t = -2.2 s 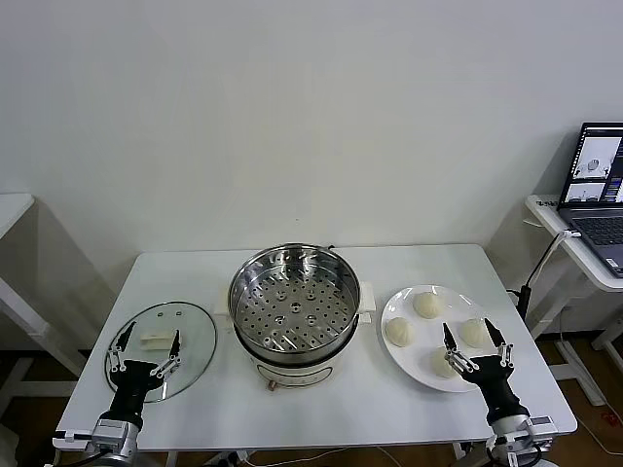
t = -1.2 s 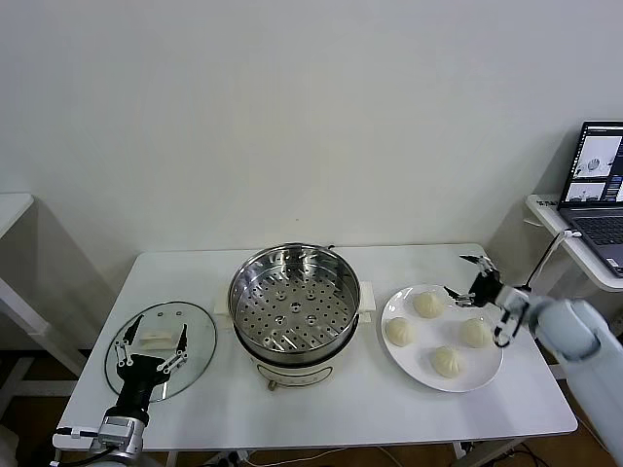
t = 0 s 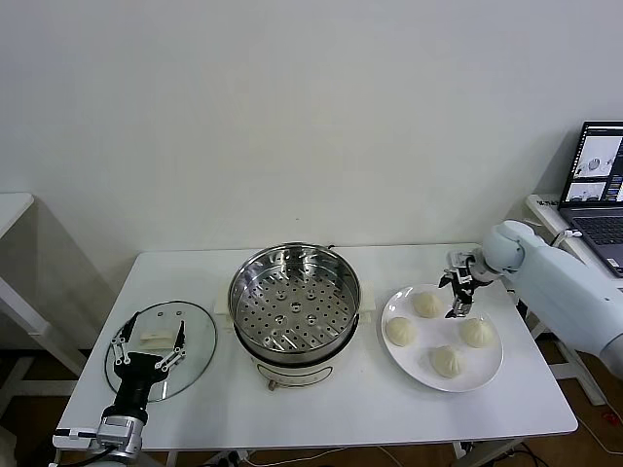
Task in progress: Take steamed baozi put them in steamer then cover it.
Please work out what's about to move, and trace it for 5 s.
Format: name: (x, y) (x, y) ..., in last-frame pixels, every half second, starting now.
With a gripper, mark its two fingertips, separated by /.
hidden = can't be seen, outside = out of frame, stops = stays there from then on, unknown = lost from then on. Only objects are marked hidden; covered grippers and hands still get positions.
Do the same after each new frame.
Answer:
white baozi: (427, 305) (427, 305) (427, 304) (426, 296) (416, 264) (368, 239) (323, 249) (304, 270) (301, 276) (300, 279) (300, 281)
robot's left gripper: (136, 312)/(183, 321) (138, 312)/(184, 321) (137, 312)/(183, 321) (134, 310)/(182, 318) (130, 308)/(178, 316) (124, 303)/(173, 312) (120, 304)/(168, 312) (117, 306)/(165, 315) (118, 306)/(166, 315) (117, 308)/(165, 316) (123, 305)/(170, 314)
robot's right gripper: (441, 287)/(446, 318) (431, 288)/(437, 318) (431, 292)/(437, 318) (432, 282)/(438, 308) (403, 239)/(420, 265) (341, 229)/(370, 242) (302, 251)/(333, 254) (290, 269)/(319, 271) (288, 275)/(317, 277) (284, 266)/(320, 271) (348, 232)/(379, 257)

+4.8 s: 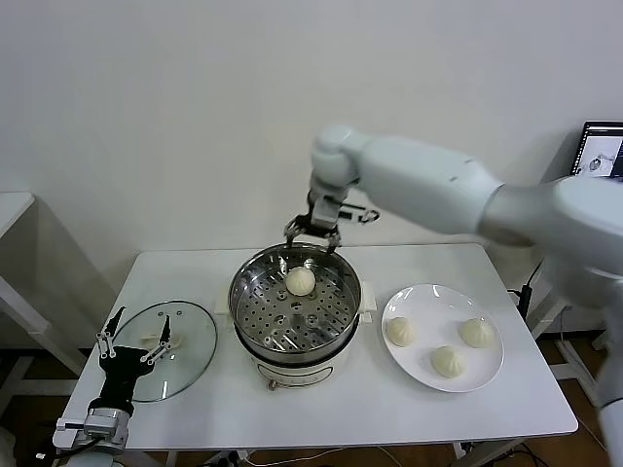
white baozi: (399, 331) (399, 331) (399, 331) (399, 331) (399, 331) (399, 331) (402, 322) (408, 300) (373, 277) (322, 277) (278, 290)
robot's left gripper: (121, 306)/(168, 315) (128, 306)/(175, 315) (133, 307)/(179, 317) (134, 309)/(180, 318) (136, 310)/(181, 319) (136, 310)/(181, 319) (139, 309)/(184, 319) (139, 304)/(184, 315) (135, 299)/(181, 309) (122, 297)/(170, 307) (112, 300)/(160, 309)
robot's right gripper: (311, 236)/(348, 250) (398, 250)/(419, 283) (420, 288)/(432, 321) (410, 308)/(420, 340) (403, 316)/(413, 347) (399, 319)/(408, 348) (403, 318)/(411, 343) (415, 289)/(423, 315) (368, 258)/(374, 288) (302, 269)/(307, 298) (281, 280)/(284, 306)

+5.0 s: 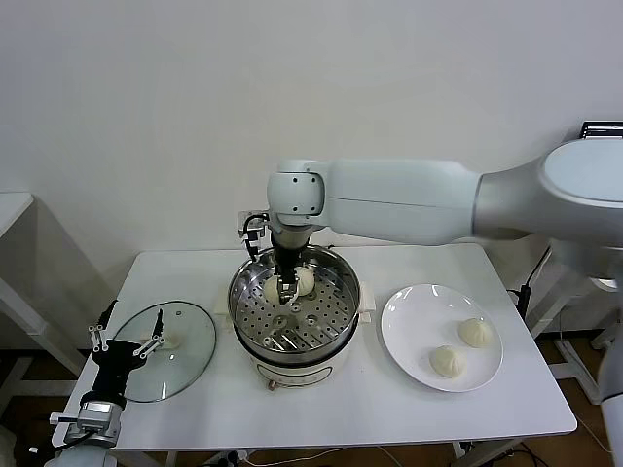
white baozi: (278, 290) (270, 303) (264, 305) stops
white baozi: (447, 361) (447, 361) (447, 361) (447, 361) (447, 361) (447, 361) (447, 361) (447, 361) (448, 360) (442, 349) (409, 294)
robot's left gripper: (112, 300)/(160, 309) (109, 301)/(157, 310) (109, 303)/(157, 311) (114, 302)/(161, 311) (120, 303)/(167, 313) (123, 304)/(170, 314) stops
robot's right gripper: (281, 280)/(284, 306) (270, 290)/(273, 316) (267, 289)/(270, 321) (294, 271)/(299, 306) (387, 277)/(397, 314) (441, 315)/(452, 352) (454, 338)/(465, 374) (452, 344)/(461, 379) (450, 349)/(458, 378) (451, 345)/(457, 371) (428, 275)/(435, 301)

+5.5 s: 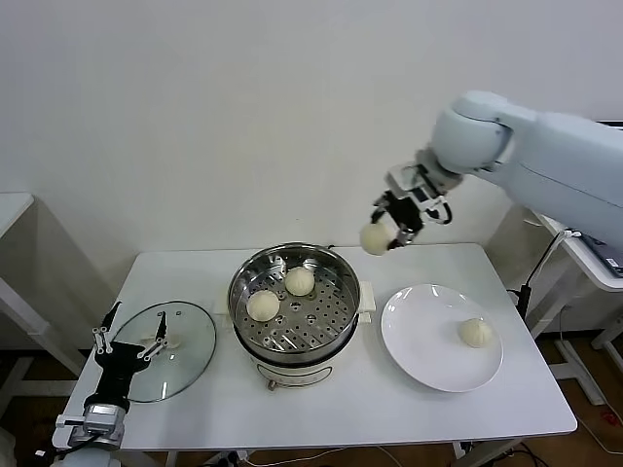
white baozi: (376, 238) (327, 269) (308, 307) (298, 327) (291, 333) stops
robot's left gripper: (116, 301)/(163, 311) (107, 302)/(155, 311) (104, 304)/(153, 313) (104, 305)/(152, 314) (102, 306)/(150, 315) (102, 307)/(150, 315) (104, 307)/(152, 316) (110, 306)/(158, 316) (113, 305)/(161, 315) (116, 304)/(164, 315) (120, 305)/(167, 315)
robot's right gripper: (363, 226)/(382, 251) (315, 266)/(344, 279) (295, 305)/(325, 311) (286, 323)/(315, 327) (281, 328)/(310, 332) (279, 330)/(315, 335) (280, 300)/(321, 310) (358, 257)/(391, 286) (451, 279)/(470, 313) (481, 302)/(495, 335) (479, 313)/(492, 346)

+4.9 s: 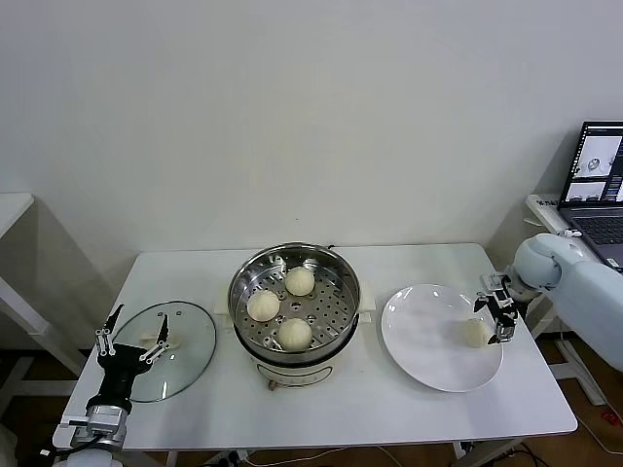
white baozi: (476, 332) (476, 332) (476, 332) (448, 313) (419, 294) (388, 279) (344, 283) (329, 294) (329, 304) stops
robot's left gripper: (119, 304)/(166, 315) (121, 306)/(167, 316) (123, 305)/(169, 316) (124, 303)/(170, 314) (123, 299)/(169, 310) (115, 296)/(163, 307) (106, 297)/(154, 307) (103, 297)/(151, 308) (103, 299)/(151, 309) (106, 300)/(154, 310) (112, 297)/(159, 307)
robot's right gripper: (479, 312)/(492, 345) (475, 315)/(488, 348) (475, 320)/(486, 347) (474, 310)/(484, 337) (441, 281)/(450, 311) (375, 263)/(385, 293) (332, 266)/(341, 295) (330, 286)/(339, 313) (330, 292)/(339, 319) (334, 274)/(344, 307) (363, 241)/(367, 278)

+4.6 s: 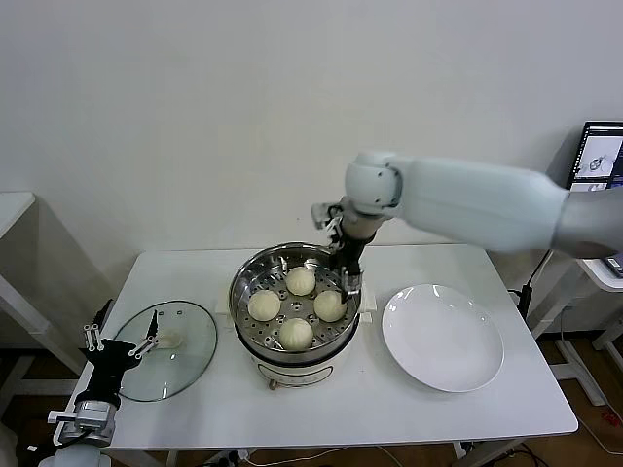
glass lid with white handle: (161, 351) (161, 351) (161, 351) (161, 351) (161, 351) (161, 351) (161, 351) (161, 351) (161, 351) (161, 351) (149, 340)
robot's left gripper: (108, 299)/(155, 310) (111, 296)/(158, 306) (118, 291)/(165, 299) (127, 287)/(174, 295) (123, 297)/(168, 309) (137, 327)/(159, 346) (146, 332)/(157, 352) (151, 319)/(160, 339) (157, 307)/(165, 326) (162, 315)/(165, 324) (154, 309)/(155, 312)
robot's right gripper: (339, 266)/(349, 300) (366, 231)/(367, 269) (411, 166)/(384, 198) (460, 210)/(418, 222) (490, 276)/(446, 274) (495, 296)/(452, 291) (498, 303)/(455, 297) (501, 307)/(457, 301) (497, 312)/(453, 307) (493, 314)/(450, 309) (492, 313)/(449, 309)

